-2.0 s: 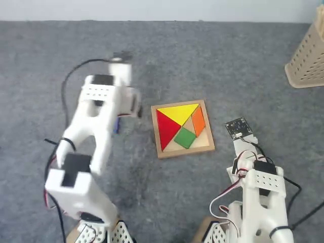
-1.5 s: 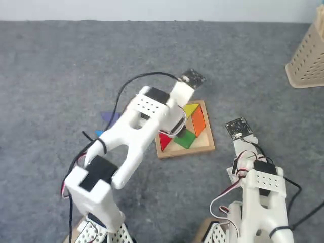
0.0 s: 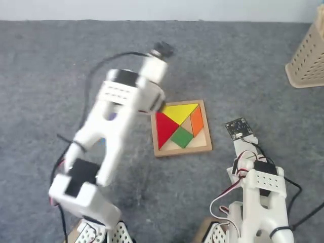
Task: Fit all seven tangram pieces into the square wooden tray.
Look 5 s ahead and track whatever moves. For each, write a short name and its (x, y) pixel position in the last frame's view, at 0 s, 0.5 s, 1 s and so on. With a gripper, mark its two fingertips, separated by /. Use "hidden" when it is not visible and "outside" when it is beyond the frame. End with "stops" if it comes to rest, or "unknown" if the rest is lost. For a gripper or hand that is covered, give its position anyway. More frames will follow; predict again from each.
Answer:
purple triangle piece: (113, 120) (113, 120) (113, 120) (114, 121) (120, 127) (120, 134) (120, 140) (121, 144) (123, 144) (127, 138) hidden
small blue triangle piece: (105, 136) (105, 136) (105, 136) (104, 136) (103, 138) hidden hidden hidden hidden (89, 136) (89, 136)
left gripper: (146, 107)/(160, 112) (123, 116)/(141, 114) (105, 123)/(126, 115) (106, 121)/(126, 113) (110, 122)/(125, 118) (112, 129)/(128, 132) (114, 137)/(132, 146) (116, 141)/(135, 154) (118, 140)/(136, 153) (143, 132)/(159, 143) (178, 130)/(194, 140)

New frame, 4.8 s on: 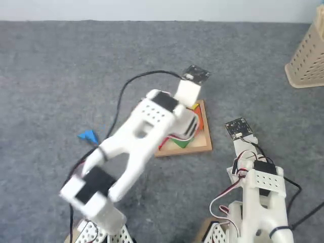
left gripper: (172, 129)/(188, 139) (187, 131)/(204, 141) (187, 131)/(205, 141) (182, 130)/(199, 137) (178, 128)/(193, 134) (177, 124)/(193, 130) (181, 127)/(196, 134) (168, 125)/(183, 130) (127, 111)/(144, 113) (86, 127)/(105, 124) (81, 136)/(101, 128)

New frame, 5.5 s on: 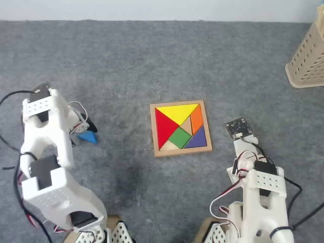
small blue triangle piece: (89, 136) (89, 138) (99, 141) (113, 141) (115, 141) (113, 142) (112, 142) (113, 146) hidden hidden hidden
left gripper: (75, 145)/(97, 132) (80, 141)/(97, 131) (93, 137)/(104, 134) (109, 127)/(117, 129) (112, 132)/(125, 137) (109, 137)/(129, 147) (108, 137)/(125, 147) (107, 138)/(123, 147) (104, 146)/(123, 158) (102, 146)/(120, 157) (103, 144)/(119, 154)

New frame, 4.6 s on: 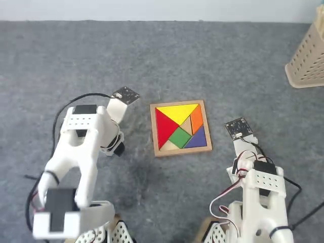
small blue triangle piece: hidden hidden (108, 150) (138, 146) (163, 144) (166, 143) hidden hidden hidden hidden hidden
left gripper: (102, 145)/(119, 156) (103, 144)/(119, 153) (104, 142)/(119, 150) (134, 140)/(147, 149) (159, 137)/(169, 148) (164, 136)/(172, 148) (166, 134)/(171, 148) (167, 134)/(170, 148) (165, 133)/(168, 146) (164, 132)/(167, 146) (164, 132)/(170, 152)
right gripper: (243, 165)/(236, 167) (243, 165)/(236, 167) (243, 165)/(236, 167) (243, 165)/(236, 167) (243, 165)/(236, 167) (243, 165)/(236, 167) (243, 165)/(236, 167) (243, 165)/(236, 167) (250, 165)/(243, 166) (254, 166)/(247, 166) (254, 166)/(247, 166)

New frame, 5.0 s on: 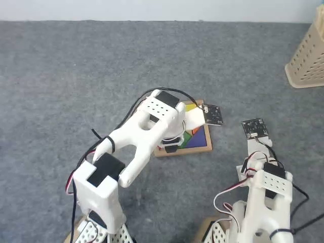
small blue triangle piece: hidden hidden (166, 140) (166, 137) (166, 136) (167, 139) (169, 142) (171, 146) (170, 145) (166, 141) (166, 139)
left gripper: (164, 132)/(170, 152) (163, 129)/(168, 147) (162, 125)/(167, 142) (161, 125)/(167, 140) (154, 115)/(163, 126) (155, 117)/(165, 126) (158, 123)/(168, 131) (161, 129)/(171, 137) (161, 139)/(170, 152) (153, 137)/(164, 147) (130, 141)/(144, 148)

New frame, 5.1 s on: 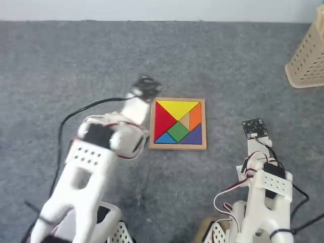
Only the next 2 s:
left gripper: (125, 141)/(140, 148) (93, 133)/(108, 133) (96, 141)/(110, 139) (100, 149)/(112, 149) (103, 154)/(113, 154)

